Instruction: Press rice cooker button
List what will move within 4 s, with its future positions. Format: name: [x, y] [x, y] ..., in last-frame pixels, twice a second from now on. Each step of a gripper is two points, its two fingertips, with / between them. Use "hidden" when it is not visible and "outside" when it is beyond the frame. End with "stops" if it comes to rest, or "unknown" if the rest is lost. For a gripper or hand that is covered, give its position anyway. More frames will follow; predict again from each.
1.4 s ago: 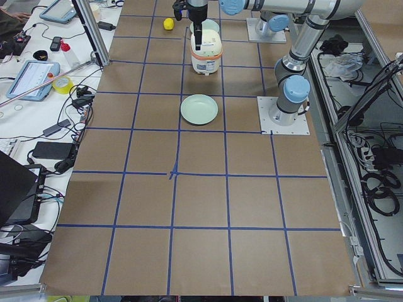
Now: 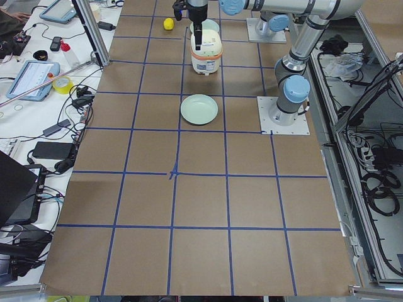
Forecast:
white rice cooker lid: [207, 43] [207, 43] [207, 43] [207, 43] [207, 43] [207, 43] [208, 40] [211, 36] [212, 34]
right gripper: outside outside outside [205, 21]/[205, 20] [206, 30]/[206, 29] [206, 32]/[206, 31] [205, 29]/[205, 27] [203, 23]/[203, 22] [203, 20]/[203, 19]

